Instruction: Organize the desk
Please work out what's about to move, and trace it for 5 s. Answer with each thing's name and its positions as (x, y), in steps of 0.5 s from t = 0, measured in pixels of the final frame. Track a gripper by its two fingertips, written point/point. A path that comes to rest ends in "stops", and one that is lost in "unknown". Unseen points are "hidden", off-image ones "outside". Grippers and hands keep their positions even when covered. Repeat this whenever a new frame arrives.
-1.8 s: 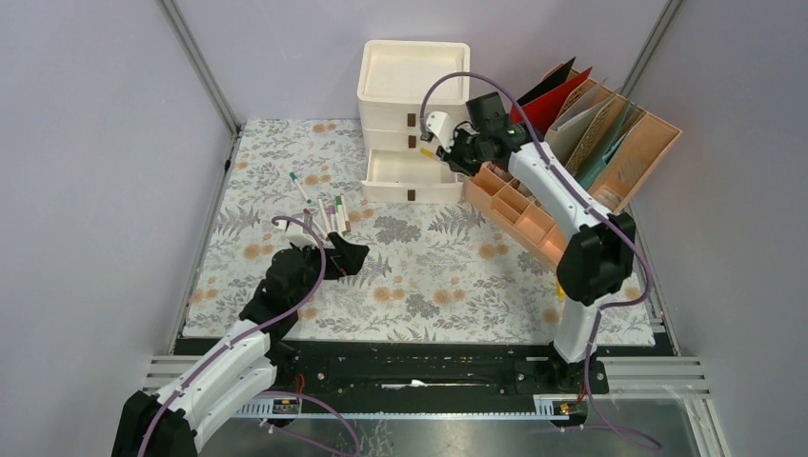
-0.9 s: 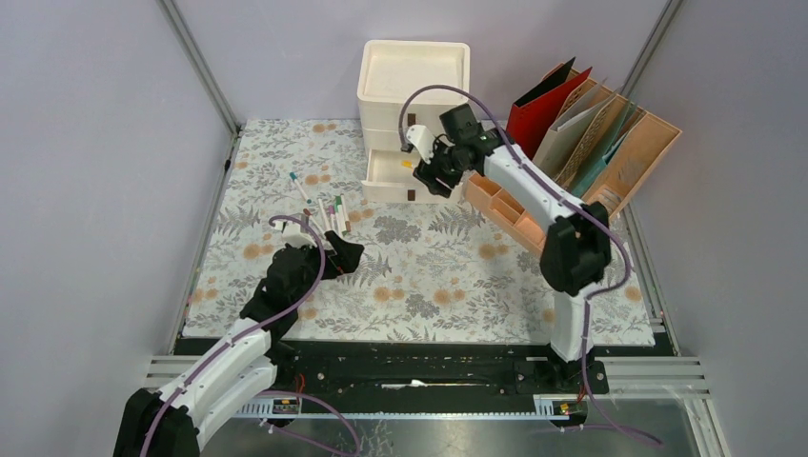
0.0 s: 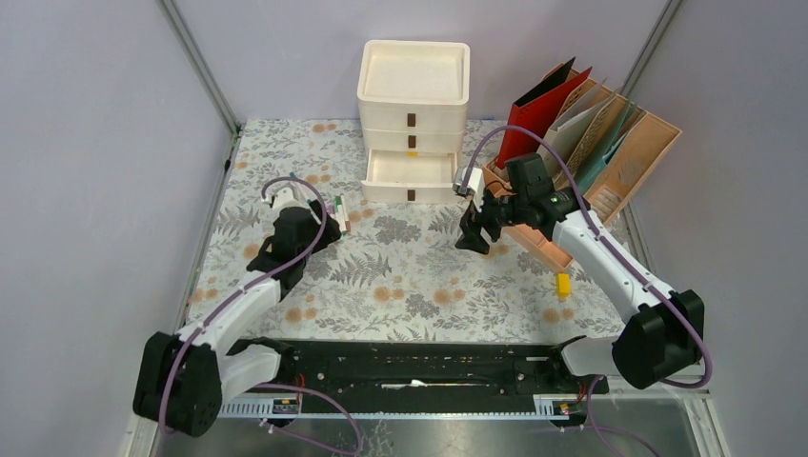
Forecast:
brown-capped marker: hidden hidden (313, 227) (313, 227) (312, 235) (323, 241) (355, 238) (387, 234) (410, 225) (423, 225) (422, 228)
robot's left gripper: (314, 233)/(335, 222) (310, 223)/(315, 221) (308, 225)/(314, 221) (308, 229)/(313, 226) (309, 235)/(310, 234) (316, 241)/(318, 240) (353, 237)/(355, 236) (390, 235)/(391, 235) (411, 224)/(412, 225) (424, 225)/(425, 225) (407, 217)/(421, 226)
robot's right gripper: (456, 245)/(462, 220) (456, 247)/(462, 222) (456, 247)/(462, 221) (456, 247)/(462, 222) (455, 248)/(461, 222) (450, 254)/(452, 229) (443, 262)/(440, 240) (433, 256)/(432, 241) (423, 252)/(421, 241) (417, 249)/(417, 248) (418, 252)/(418, 251)

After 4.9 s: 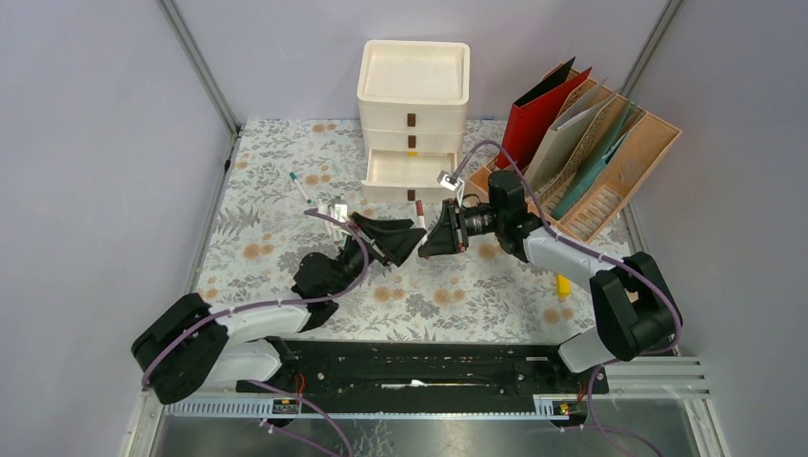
brown-capped marker: (422, 228) (427, 224) (428, 181) (429, 151) stops
robot's left gripper: (412, 219)/(424, 227) (356, 218)/(382, 222) (336, 233)/(365, 232) (326, 230)/(356, 228) (325, 229)/(355, 226) (319, 226)/(343, 214) (293, 202)/(317, 180) (289, 208)/(310, 193) (294, 192)/(304, 187) (299, 191)/(302, 189) (299, 205)/(302, 204)
robot's right gripper: (418, 252)/(418, 251) (427, 243)/(427, 240) (434, 193)/(435, 191) (435, 163)/(438, 157) (429, 177)/(440, 159) (445, 221)/(456, 195) (451, 243)/(460, 214) (449, 246)/(458, 218) stops

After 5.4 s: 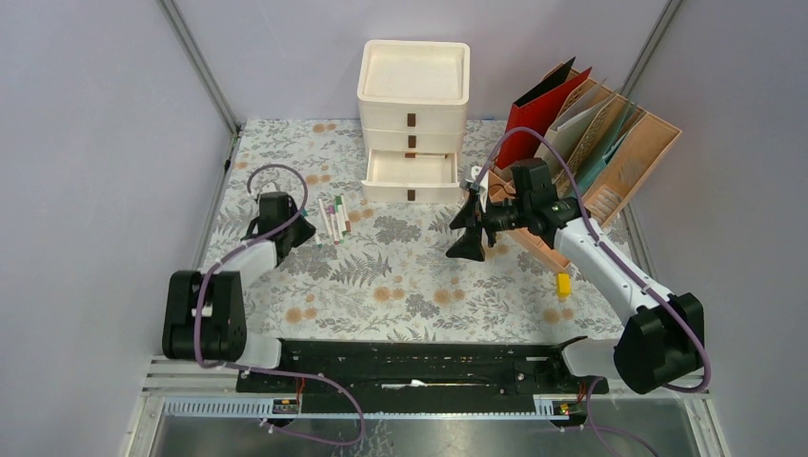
teal-capped marker: (311, 227) (355, 231) (385, 230) (406, 227) (413, 227) (414, 225) (420, 204) (424, 190) (425, 186) stops
robot's left gripper: (311, 230)/(313, 228) (351, 233)/(352, 232) (386, 232)/(388, 232) (408, 231)/(409, 231) (415, 230)/(416, 230) (395, 227)/(414, 229) (342, 228)/(371, 227) (331, 238)/(361, 235) (328, 242)/(358, 239) stops
robot's right gripper: (446, 253)/(450, 227) (433, 256)/(435, 237) (417, 260)/(418, 249) (410, 261)/(411, 253) (409, 256)/(410, 255) (411, 258)/(412, 257) (425, 242)/(426, 239) (441, 201)/(443, 198) (441, 178)/(443, 175) (440, 181)/(446, 170) (440, 185)/(447, 174)

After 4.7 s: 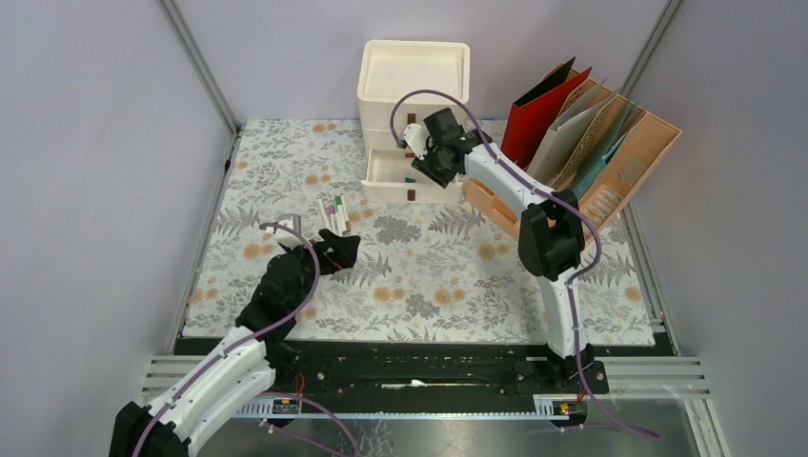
all-white marker: (324, 218) (324, 218) (324, 218) (324, 218) (324, 218) (324, 220) (320, 227) (327, 233) (356, 235) (391, 233) (409, 234)
robot's left gripper: (329, 241)/(357, 236) (327, 245)/(352, 231) (314, 225)/(338, 208) (311, 218)/(324, 210) (314, 216)/(325, 210) (315, 216)/(324, 212) (315, 216)/(318, 215) (314, 226)/(316, 225) (353, 227)/(355, 226) (395, 224)/(396, 223) (407, 225)/(408, 225)
robot's right gripper: (438, 182)/(445, 171) (446, 199)/(453, 187) (450, 238)/(462, 212) (447, 243)/(456, 215) (447, 245)/(455, 216) (447, 245)/(454, 216) (447, 246)/(454, 217) (445, 252)/(453, 227) (436, 254)/(440, 233) (420, 260)/(422, 246) (415, 259)/(415, 248)

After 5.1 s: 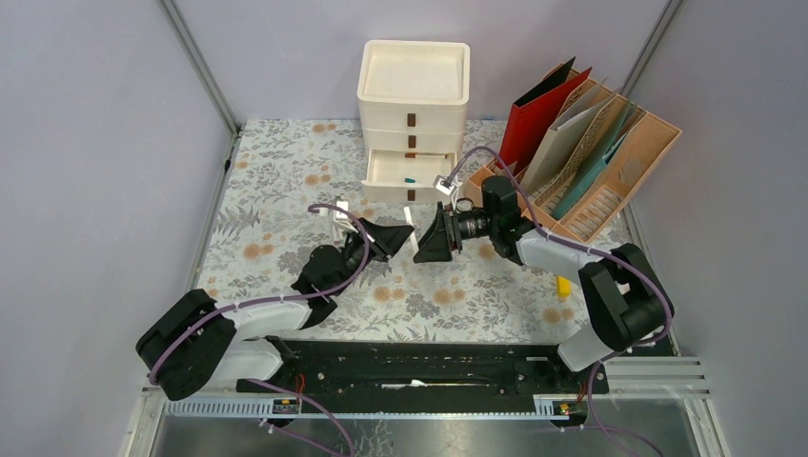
all-white marker: (413, 235) (417, 236) (422, 230) (428, 197) hidden hidden (428, 178) stops
robot's left gripper: (410, 226)/(412, 225) (417, 227)/(418, 226) (389, 221)/(409, 224) (340, 232)/(369, 232) (333, 241)/(364, 240) (331, 243)/(362, 242) (332, 245)/(364, 243) (327, 247)/(357, 240) (321, 240)/(349, 226) (323, 235)/(335, 229) (326, 229)/(335, 225)
robot's right gripper: (413, 259)/(414, 249) (412, 253)/(412, 252) (413, 252)/(414, 251) (435, 206)/(436, 204) (439, 174)/(440, 172) (442, 172)/(443, 170) (438, 172)/(443, 164) (440, 195)/(445, 186) (457, 231)/(461, 222) stops

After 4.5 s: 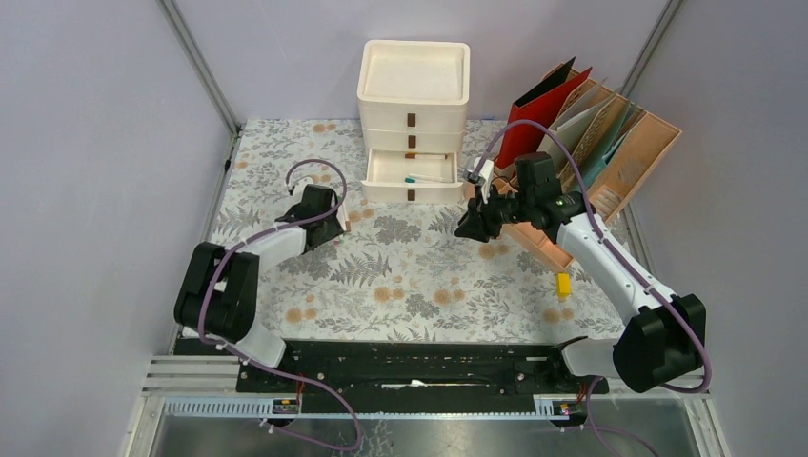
pink-capped marker: (333, 225) (333, 225) (333, 225) (331, 229) (332, 241) (344, 240) (365, 239) (384, 236) (403, 234) (417, 231) (420, 230)
robot's left gripper: (323, 234)/(335, 228) (326, 229)/(335, 225) (326, 227)/(333, 225) (324, 234)/(327, 233) (326, 242)/(328, 241) (343, 239)/(345, 238) (365, 241)/(366, 240) (380, 237)/(381, 237) (404, 235)/(405, 235) (420, 231)/(421, 230) (421, 232)/(424, 231)
robot's right gripper: (455, 233)/(458, 224) (455, 233)/(458, 225) (455, 233)/(458, 225) (455, 234)/(458, 226) (453, 239)/(455, 231) (448, 242)/(449, 235) (442, 244)/(443, 238) (439, 242)/(439, 236) (424, 252)/(425, 247) (418, 254)/(419, 249) (417, 250)/(417, 249)

